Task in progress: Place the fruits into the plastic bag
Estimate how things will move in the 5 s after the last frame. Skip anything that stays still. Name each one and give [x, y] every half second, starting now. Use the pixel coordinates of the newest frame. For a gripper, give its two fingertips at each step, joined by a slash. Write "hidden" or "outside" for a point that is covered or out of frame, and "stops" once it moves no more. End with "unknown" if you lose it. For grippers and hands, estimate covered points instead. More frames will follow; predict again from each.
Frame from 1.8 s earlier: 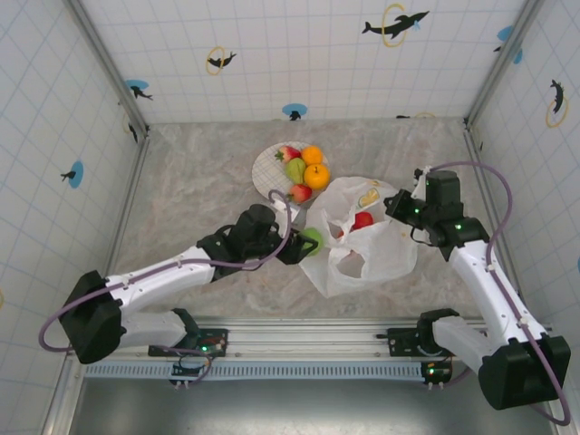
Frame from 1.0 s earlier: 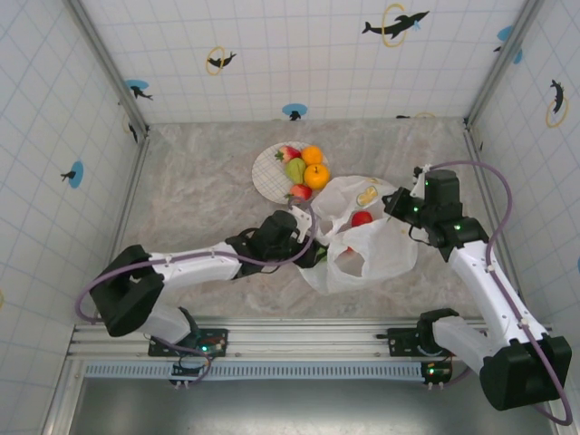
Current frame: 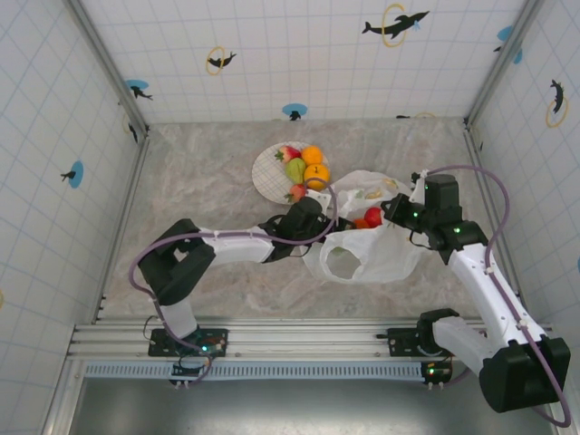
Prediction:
strawberry: [299, 193] [299, 193] [299, 193] [299, 193] [299, 193] [299, 193] [299, 193] [300, 193] [300, 193] [300, 192] [287, 192]
robot's left gripper: [333, 223]/[355, 227] [303, 234]/[324, 243] [293, 253]/[309, 255] [318, 247]/[318, 247] [318, 243]/[323, 245] [282, 212]/[300, 217] [276, 185]/[298, 187] [288, 185]/[309, 190] [293, 188]/[312, 193] [295, 193]/[310, 197] [280, 190]/[296, 194]
robot's right gripper: [382, 204]/[382, 204] [387, 204]/[387, 204] [387, 204]/[387, 204] [394, 200]/[394, 200] [401, 194]/[401, 194] stops

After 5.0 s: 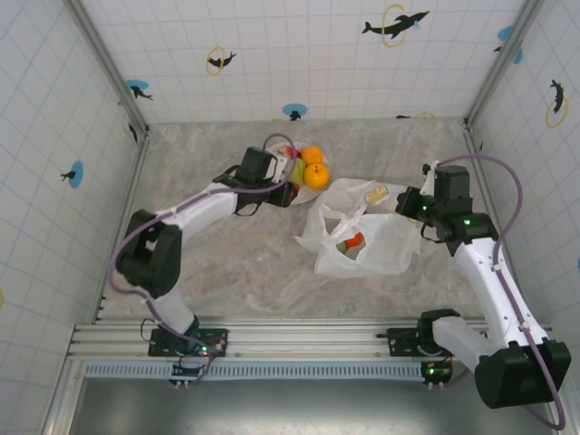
strawberry: [287, 192] [281, 227] [301, 247] [317, 237] [336, 227] [347, 233] [348, 234] hidden hidden hidden hidden
robot's left gripper: [280, 189]/[296, 194] [274, 225]/[288, 234] [299, 256]/[309, 268] [308, 230]/[321, 240] [330, 226]/[344, 233] [344, 232]/[359, 237] [336, 227]/[357, 235] [316, 226]/[336, 236] [294, 228]/[314, 238] [274, 191]/[293, 196] [249, 170]/[268, 164]
robot's right gripper: [399, 197]/[399, 197] [396, 193]/[396, 193] [391, 193]/[391, 193] [388, 198]/[388, 198] [370, 205]/[370, 205] [370, 208]/[370, 208] [377, 208]/[377, 208] [384, 207]/[384, 207] [391, 200]/[391, 200] stops

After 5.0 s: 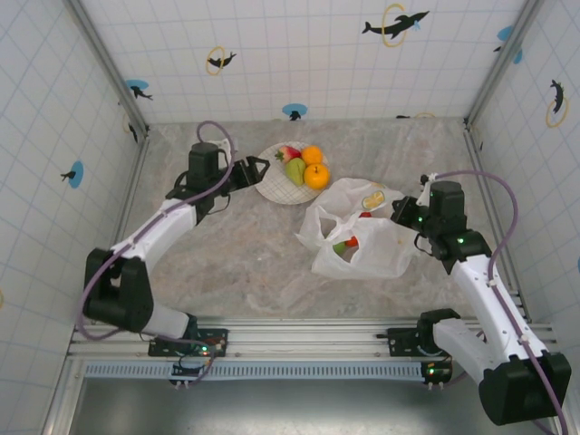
green pear: [295, 170] [295, 170] [295, 170] [295, 170] [295, 170] [295, 170] [281, 186] [296, 210] [310, 234] [323, 239] [335, 230]
robot's left gripper: [249, 170]/[268, 164] [262, 175]/[281, 167] [278, 173]/[297, 164] [284, 174]/[301, 164] [286, 174]/[303, 164] [290, 172]/[303, 164] [274, 185]/[287, 178] [275, 225]/[288, 228] [304, 250]/[317, 258] [314, 218]/[329, 225] [331, 225]/[346, 231]
robot's right gripper: [394, 202]/[394, 202] [389, 205]/[389, 205] [386, 201]/[386, 201] [385, 201]/[385, 201] [386, 201]/[386, 201] [386, 200]/[386, 200] [386, 200]/[386, 200] [386, 198]/[386, 198] [376, 197]/[376, 197] [370, 205]/[370, 205] [369, 210]/[369, 210]

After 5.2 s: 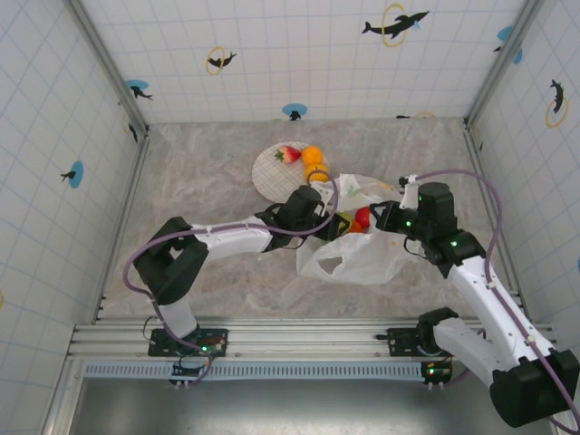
green pear: [340, 227] [344, 213] [349, 213] [347, 210] hidden hidden hidden hidden hidden hidden hidden
strawberry: [288, 154] [288, 154] [288, 154] [288, 154] [288, 154] [288, 154] [288, 154] [288, 154] [287, 155] [272, 169] [281, 210]
robot's left gripper: [332, 220]/[347, 225] [334, 205]/[353, 208] [321, 203]/[346, 207] [306, 206]/[328, 213] [268, 185]/[293, 190] [260, 163]/[285, 164] [270, 153]/[292, 151] [279, 156]/[298, 152] [285, 156]/[296, 153] [267, 162]/[279, 158] [268, 220]/[281, 221]
robot's right gripper: [370, 207]/[370, 207] [377, 204]/[377, 204] [382, 206]/[382, 206] [396, 205]/[396, 205] [399, 204]/[399, 204] [398, 202]/[398, 202] stops

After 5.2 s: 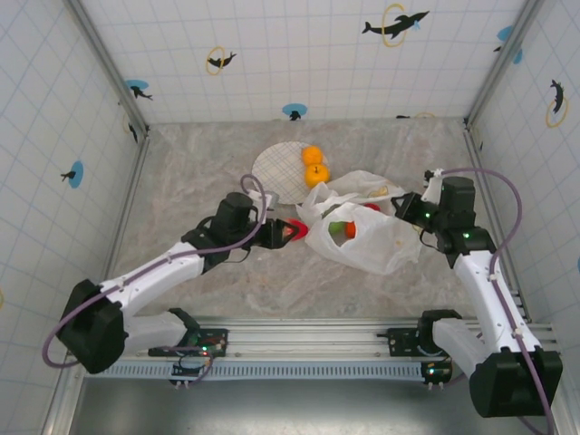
green lime: [335, 224] hidden [338, 221] hidden [338, 220] [335, 220] [338, 218] [345, 215] [341, 215] [334, 216] [330, 218]
strawberry: [294, 229] [320, 222] [335, 228] [344, 231] [349, 233] [348, 238] [348, 241] hidden hidden hidden hidden
robot's left gripper: [285, 228]/[297, 230] [312, 211]/[324, 214] [331, 228]/[344, 233] [350, 230]/[363, 235] [344, 226]/[363, 234] [318, 222]/[336, 231] [275, 217]/[297, 225] [276, 185]/[301, 186] [296, 175]/[321, 177] [310, 172]/[332, 173] [309, 175]/[328, 176]
robot's right gripper: [392, 199]/[392, 199] [374, 205]/[374, 205] [370, 206]/[370, 206] [370, 205]/[370, 205] [378, 203]/[378, 203] [383, 205]/[383, 205] [404, 205]/[404, 205] [424, 209]/[424, 209] [414, 199]/[414, 199] [404, 200]/[404, 200] [396, 202]/[396, 202]

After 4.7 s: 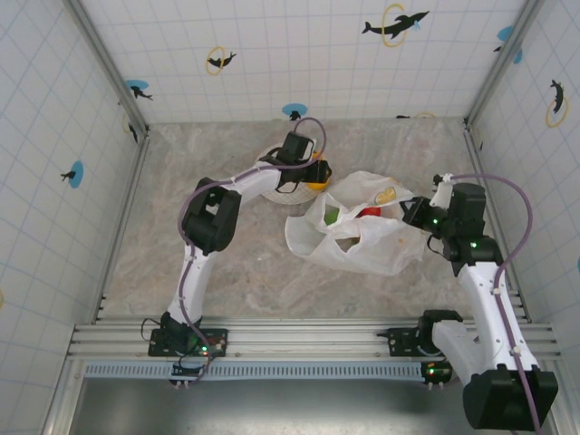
large orange: [316, 177] [310, 182] [280, 207] [301, 244] [324, 228] [348, 211] [352, 214] [356, 217] hidden hidden hidden
robot's left gripper: [311, 173]/[330, 174] [303, 178]/[322, 179] [271, 198]/[291, 200] [298, 236]/[315, 244] [315, 218]/[333, 225] [346, 205]/[364, 210] [363, 222]/[379, 227] [364, 222]/[382, 229] [337, 211]/[355, 219] [300, 201]/[320, 212] [277, 171]/[303, 174]
robot's right gripper: [401, 201]/[401, 201] [393, 203]/[393, 203] [390, 202]/[390, 202] [382, 202]/[382, 202] [376, 203]/[376, 203] [368, 201]/[368, 201] [375, 200]/[375, 200] [381, 198]/[381, 198] [391, 205]/[391, 205] [408, 197]/[408, 197] [407, 195]/[407, 195]

